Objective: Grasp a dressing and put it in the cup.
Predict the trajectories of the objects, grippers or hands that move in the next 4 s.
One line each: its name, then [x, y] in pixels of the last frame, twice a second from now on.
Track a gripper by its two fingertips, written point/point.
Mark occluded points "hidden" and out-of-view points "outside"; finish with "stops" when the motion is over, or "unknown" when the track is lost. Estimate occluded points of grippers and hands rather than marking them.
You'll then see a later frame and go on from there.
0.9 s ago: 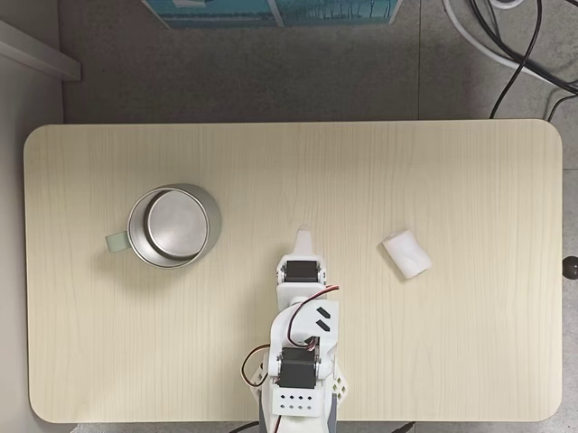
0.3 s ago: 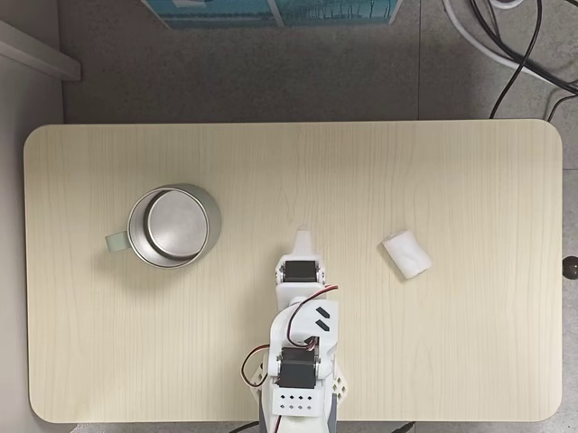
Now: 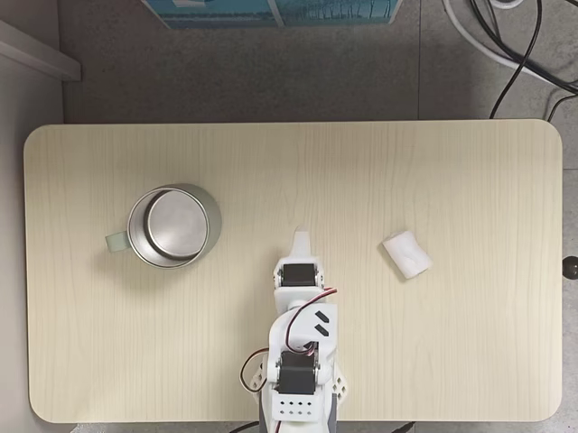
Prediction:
white rolled gauze dressing: [406, 254] [406, 254] [406, 254] [406, 254] [406, 254] [405, 250] [373, 232] [295, 192] [200, 203]
white robot gripper: [302, 226]/[302, 231] [335, 221]/[334, 226] [393, 210]/[385, 225] [436, 223]/[411, 260] [424, 227]/[400, 265] [415, 236]/[400, 258] [377, 225]/[370, 238] [295, 186]/[295, 198] [197, 196]/[202, 208]

